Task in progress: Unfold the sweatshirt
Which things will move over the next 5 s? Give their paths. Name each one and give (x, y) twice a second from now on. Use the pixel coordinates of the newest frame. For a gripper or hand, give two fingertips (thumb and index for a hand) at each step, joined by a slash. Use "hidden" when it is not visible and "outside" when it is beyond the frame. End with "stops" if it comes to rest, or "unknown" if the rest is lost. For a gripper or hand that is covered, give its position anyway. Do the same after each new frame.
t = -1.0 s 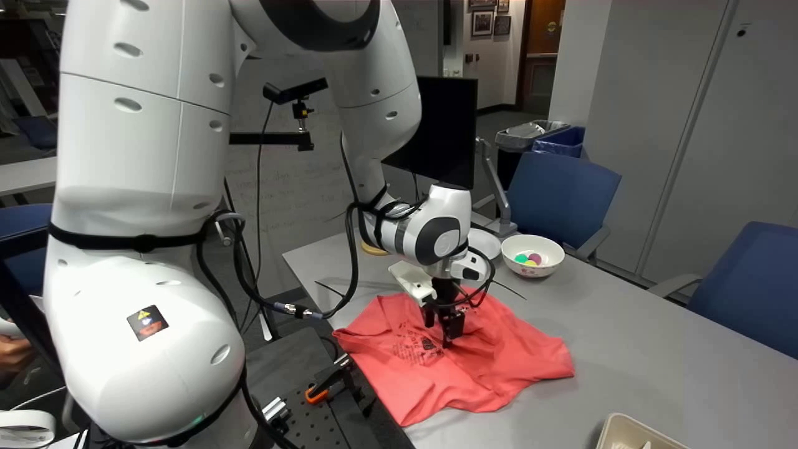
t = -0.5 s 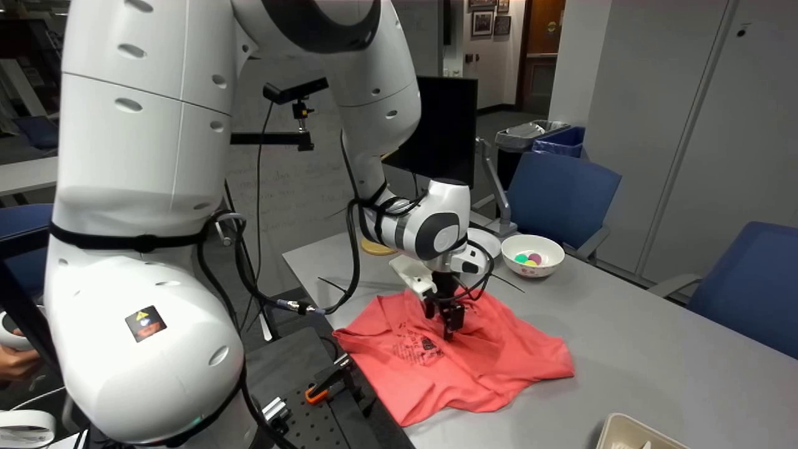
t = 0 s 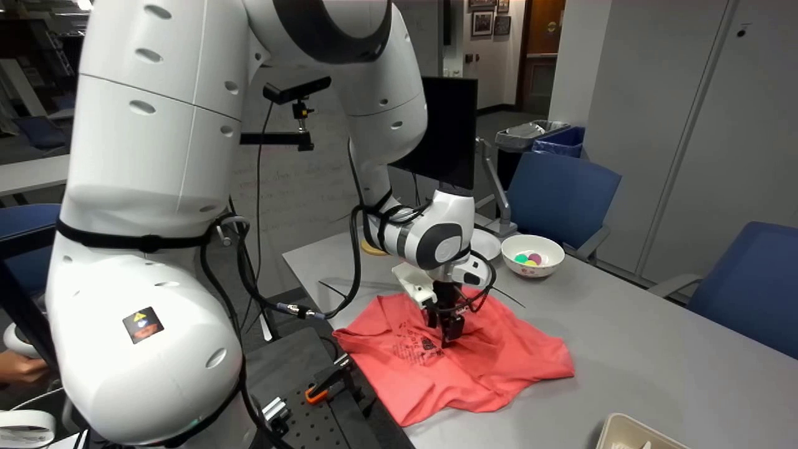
human hand: (34, 358)/(47, 367) (36, 297)/(49, 308) (28, 229)/(40, 242) (12, 200)/(22, 215) (11, 199)/(21, 214) (18, 204)/(29, 218) (31, 226)/(42, 239) (48, 259)/(60, 273) (44, 302)/(58, 313) (47, 325)/(60, 336) (52, 330)/(65, 342)
gripper: (446, 346)/(432, 328) (444, 339)/(442, 336) (454, 296)/(453, 296) (416, 229)/(415, 228) (369, 204)/(368, 204) (369, 206)/(353, 201) (384, 210)/(357, 202) (415, 236)/(388, 226) (445, 270)/(417, 258) (486, 304)/(454, 291) (489, 312)/(458, 300)

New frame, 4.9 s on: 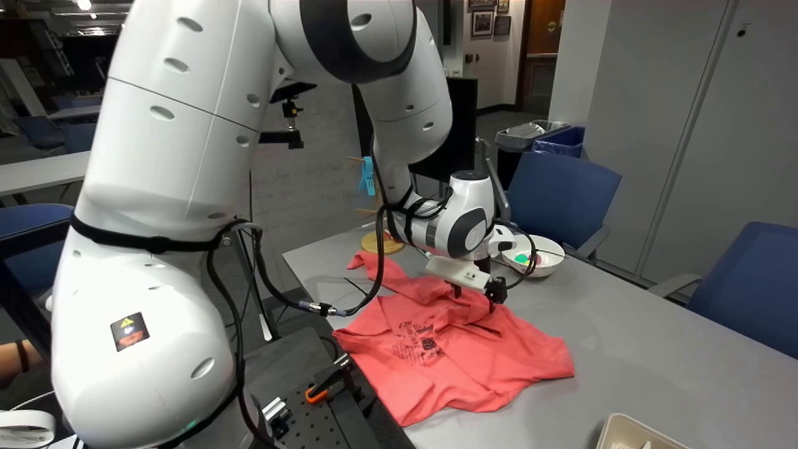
coral red sweatshirt: (445, 344) (445, 344) (445, 344) (449, 342) (459, 346) (471, 355) (465, 354) stops
human hand: (52, 329)/(65, 342) (50, 330)/(63, 343) (40, 307)/(55, 318) outside outside outside outside outside outside outside outside
gripper: (491, 310)/(460, 297) (483, 320)/(463, 311) (479, 319)/(477, 318) (525, 306)/(523, 306) (608, 311)/(606, 311) (643, 356)/(638, 357) (613, 351)/(581, 353) (537, 291)/(500, 282) (484, 235)/(458, 214) (456, 208)/(433, 182) (449, 204)/(425, 180)

